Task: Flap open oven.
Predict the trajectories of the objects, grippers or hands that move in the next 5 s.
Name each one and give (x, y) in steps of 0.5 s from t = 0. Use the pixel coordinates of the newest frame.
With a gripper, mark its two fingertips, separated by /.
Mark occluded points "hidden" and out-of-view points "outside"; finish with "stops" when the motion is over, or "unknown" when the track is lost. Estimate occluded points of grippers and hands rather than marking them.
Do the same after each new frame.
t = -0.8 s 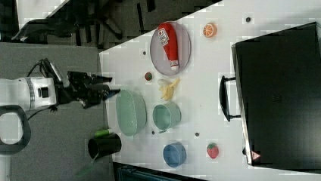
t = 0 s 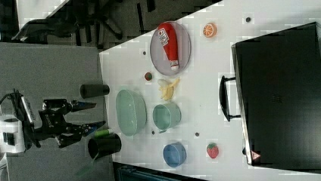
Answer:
black two-finger robot gripper: (96, 104)/(105, 122) (113, 109)/(115, 115) (136, 112)/(138, 116) (172, 109)/(174, 112) (209, 104)/(211, 106) (225, 101)/(227, 103) (231, 99)/(233, 101) (234, 98)/(236, 99) (229, 96)/(231, 97) (225, 96)/(227, 97) (221, 98)/(223, 99)

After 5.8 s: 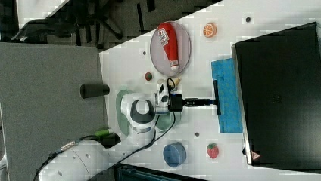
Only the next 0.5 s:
black two-finger robot gripper: (215, 102)/(217, 102) (190, 94)/(192, 96)

